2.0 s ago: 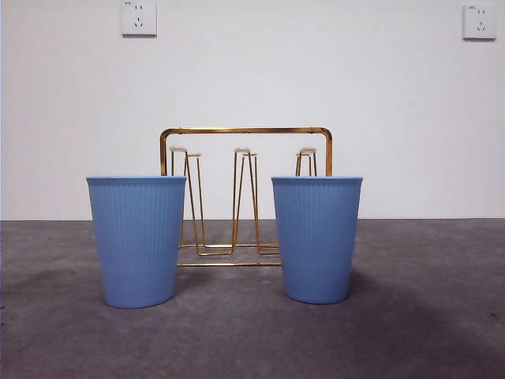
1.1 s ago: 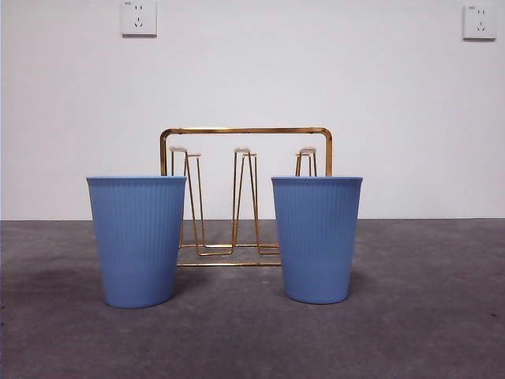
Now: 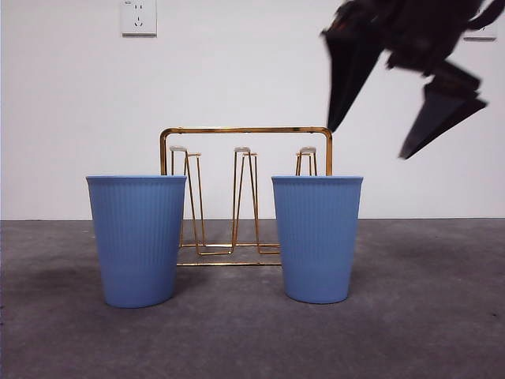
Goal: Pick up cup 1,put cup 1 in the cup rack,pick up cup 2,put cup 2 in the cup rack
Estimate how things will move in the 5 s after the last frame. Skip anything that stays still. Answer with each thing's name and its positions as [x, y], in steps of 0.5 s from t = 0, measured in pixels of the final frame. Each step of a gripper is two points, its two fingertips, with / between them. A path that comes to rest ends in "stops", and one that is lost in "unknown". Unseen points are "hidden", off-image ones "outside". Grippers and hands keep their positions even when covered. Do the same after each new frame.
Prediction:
blue ribbed cup: [316, 236] [316, 235] [313, 177] hidden hidden hidden hidden hidden hidden hidden hidden
right gripper: [331, 132]/[402, 158] [325, 209]/[368, 221] [346, 156]/[356, 159] outside outside outside outside outside outside outside outside

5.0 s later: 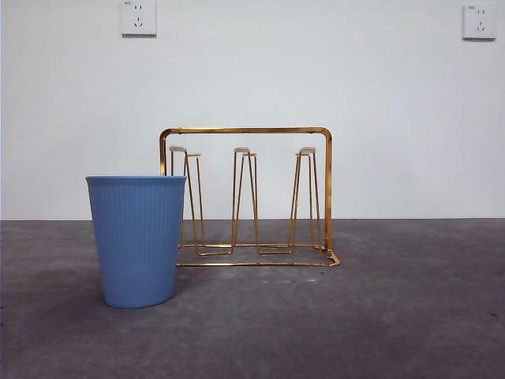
blue ribbed cup: hidden hidden hidden [312, 46] [311, 88] [305, 102] [305, 131] [307, 167] [310, 194] [313, 194] [317, 194]
left gripper: outside outside outside [287, 37]/[343, 21] [290, 83]/[342, 71] [285, 94]/[334, 84] [286, 122]/[334, 116] [288, 155]/[335, 153] [290, 178]/[339, 179] [292, 178]/[340, 179] [294, 183]/[346, 182]

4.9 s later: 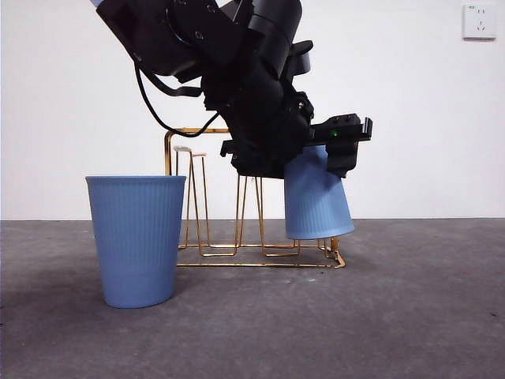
blue ribbed cup: [137, 238] [137, 238] [137, 238] [137, 238] [137, 238] [137, 238] [137, 238] [139, 238] [144, 219] hidden hidden
left gripper: [295, 180]/[344, 178] [289, 196]/[353, 194] [281, 179]/[351, 172] [278, 140]/[353, 120] outside outside outside outside outside outside outside
right gripper: outside outside outside outside outside [179, 57]/[236, 95] [144, 131]/[208, 161] [162, 198]/[192, 211] [181, 194]/[189, 197] outside outside

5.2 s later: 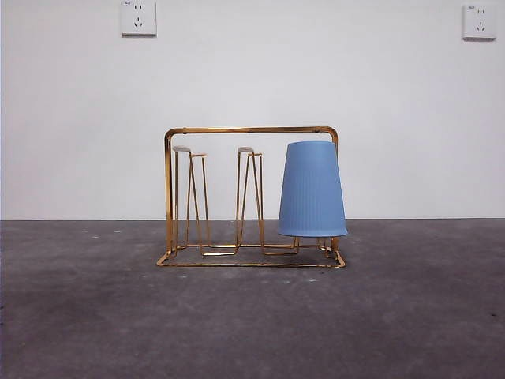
blue ribbed cup: hidden hidden hidden hidden hidden hidden hidden hidden hidden [166, 38] [179, 86]

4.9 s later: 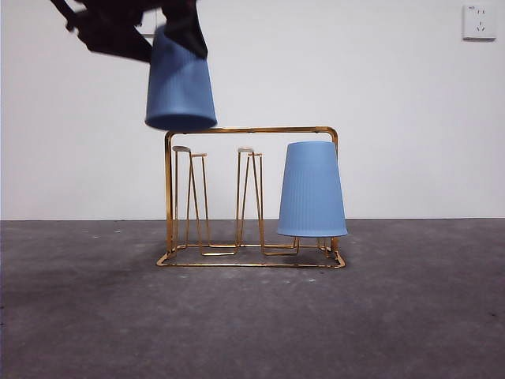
blue ribbed cup: [180, 81] [178, 107] [176, 145] [176, 162] [184, 186] [189, 191] [187, 190] [183, 191] stops
left gripper: [157, 64]/[206, 58] [155, 92]/[204, 89] [153, 128]/[201, 127] [152, 145]/[200, 144] [160, 166]/[208, 166] [164, 170]/[211, 171] [160, 185]/[213, 185] [151, 180]/[211, 178] [118, 163]/[183, 158] [65, 109]/[131, 78] [7, 60]/[25, 16]

